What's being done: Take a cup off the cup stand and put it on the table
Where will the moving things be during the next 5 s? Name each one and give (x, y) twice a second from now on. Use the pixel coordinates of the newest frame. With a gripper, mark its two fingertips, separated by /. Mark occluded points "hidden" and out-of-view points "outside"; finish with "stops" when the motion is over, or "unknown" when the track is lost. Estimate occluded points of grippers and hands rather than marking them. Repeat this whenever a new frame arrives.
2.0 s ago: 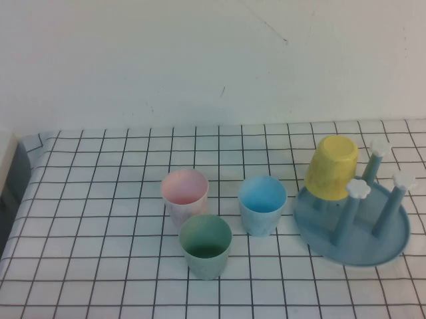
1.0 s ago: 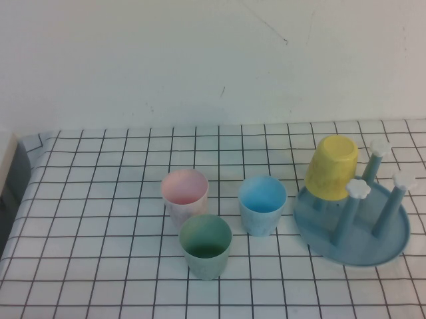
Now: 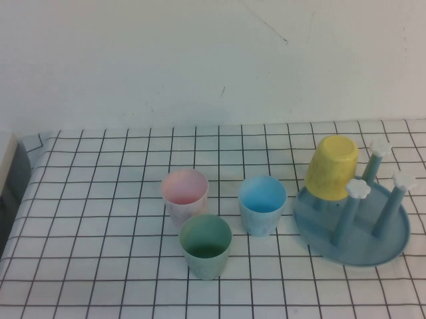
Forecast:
yellow cup: (331, 168) (331, 168) (331, 168) (331, 168) (331, 168) (331, 168) (337, 132) (343, 97) (294, 94) (198, 191) (135, 262)
robot's left gripper: outside outside outside (8, 284)/(8, 284) (8, 280)/(8, 280) (8, 277)/(8, 277) (7, 276)/(7, 276) (7, 275)/(7, 275) (54, 264)/(55, 262) (83, 272)/(77, 255) (91, 278)/(86, 265)
robot's right gripper: outside outside outside (400, 134)/(400, 134) (345, 136)/(353, 119) (326, 159)/(341, 131) (325, 162)/(337, 141) (329, 109)/(345, 86) (320, 29)/(338, 7) (230, 193)/(232, 182) (166, 247)/(165, 226)

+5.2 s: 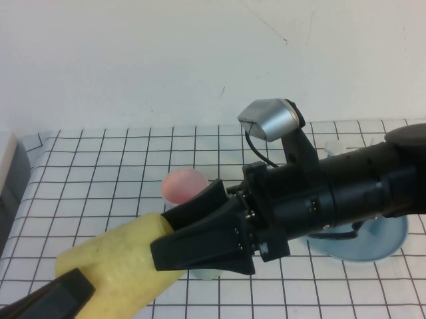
yellow cup: (120, 269) (123, 276) (124, 264) (134, 214) (183, 167) (215, 150) (219, 169) (222, 168) stops
robot's left gripper: (94, 280)/(92, 275) (109, 300)/(109, 300) (128, 308)/(128, 308) (131, 174)/(131, 174) (223, 126)/(223, 126) (231, 155)/(232, 155) (224, 144)/(241, 153) (220, 76)/(220, 76) outside (174, 8)/(174, 8) (168, 190)/(168, 190)
robot's right gripper: (154, 256)/(155, 232) (153, 256)/(155, 227) (201, 161)/(201, 157) (376, 225)/(376, 224) outside outside outside outside outside outside outside

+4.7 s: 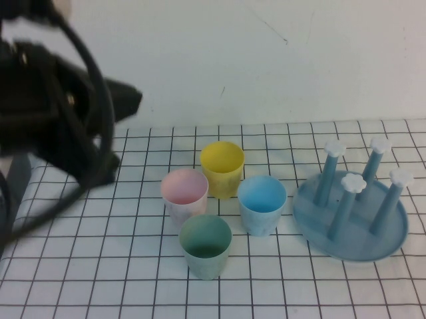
robot's left gripper: (164, 110)/(164, 110) (171, 202)/(171, 202) (168, 205)/(168, 205) (13, 220)/(13, 220) (0, 283)/(0, 283) outside outside outside stops

